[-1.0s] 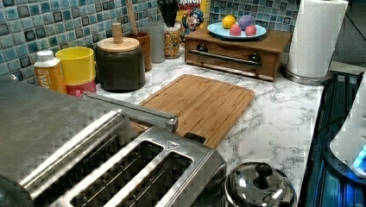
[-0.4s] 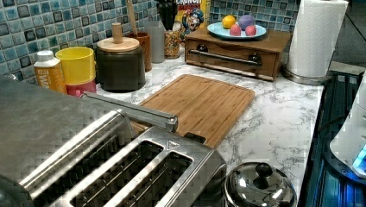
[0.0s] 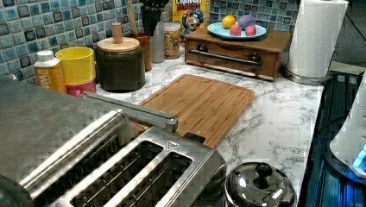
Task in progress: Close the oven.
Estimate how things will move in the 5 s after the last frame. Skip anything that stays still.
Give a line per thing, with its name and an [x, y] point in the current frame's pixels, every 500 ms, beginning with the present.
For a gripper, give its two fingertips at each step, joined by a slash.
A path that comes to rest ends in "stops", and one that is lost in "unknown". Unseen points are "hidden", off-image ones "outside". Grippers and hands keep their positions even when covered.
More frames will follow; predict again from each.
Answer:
glass oven door with metal handle: [121, 122] [121, 122] [121, 122] [121, 122] [121, 122] [121, 122] [121, 122] [121, 121] [117, 116] [109, 108] [92, 104]
black robot gripper: [148, 35]/[151, 36] [151, 51]/[154, 52] [154, 70]/[157, 72] [147, 96]/[150, 98] [141, 108]/[145, 110] [135, 108]/[139, 109] [131, 114]/[134, 116] [134, 109]/[137, 110] [130, 100]/[133, 101] [116, 86]/[120, 88] [85, 85]/[89, 86]

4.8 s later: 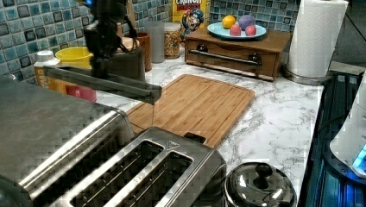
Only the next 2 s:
glass oven door with metal handle: [100, 104] [81, 105] [77, 105] stops
black robot gripper: [97, 82]/[101, 83] [67, 89]/[71, 90] [57, 69]/[61, 70] [53, 47]/[57, 48] [50, 44]/[55, 45]

